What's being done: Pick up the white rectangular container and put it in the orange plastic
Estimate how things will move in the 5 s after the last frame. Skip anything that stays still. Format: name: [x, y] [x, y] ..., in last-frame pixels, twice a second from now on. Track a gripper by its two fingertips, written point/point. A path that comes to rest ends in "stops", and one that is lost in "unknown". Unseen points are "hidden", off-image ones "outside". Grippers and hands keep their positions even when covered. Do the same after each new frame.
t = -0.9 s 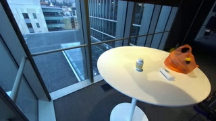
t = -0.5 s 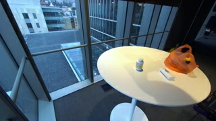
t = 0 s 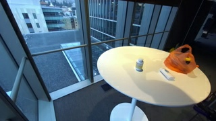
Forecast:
white rectangular container: [167, 74] [167, 74] [167, 74] [167, 74] [167, 74] [167, 74] [167, 74] [167, 74] [166, 71] [167, 59] [171, 48]
gripper: [211, 34]/[204, 37] [197, 42]/[190, 44] [185, 53]/[176, 54] [184, 55]/[175, 57] [181, 60]/[173, 63] [177, 66]/[168, 68] [174, 69]/[165, 72] [172, 72]/[163, 75] [168, 72]/[164, 74] [168, 59]/[163, 60] [173, 48]/[168, 48]

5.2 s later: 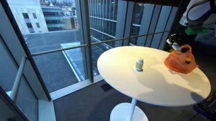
white rectangular container: [173, 45] [178, 46] [183, 47] [184, 49] [183, 52] [183, 55] hidden hidden hidden hidden hidden
gripper: [176, 46]/[171, 46] [182, 44]/[177, 45] [186, 47]/[181, 47] [187, 51]/[181, 51] [187, 52]/[181, 53] [186, 55]/[181, 56] [189, 53]/[179, 56] [193, 48]/[183, 51] [196, 44]/[187, 48] [201, 42]/[193, 47] [204, 42]/[201, 45]

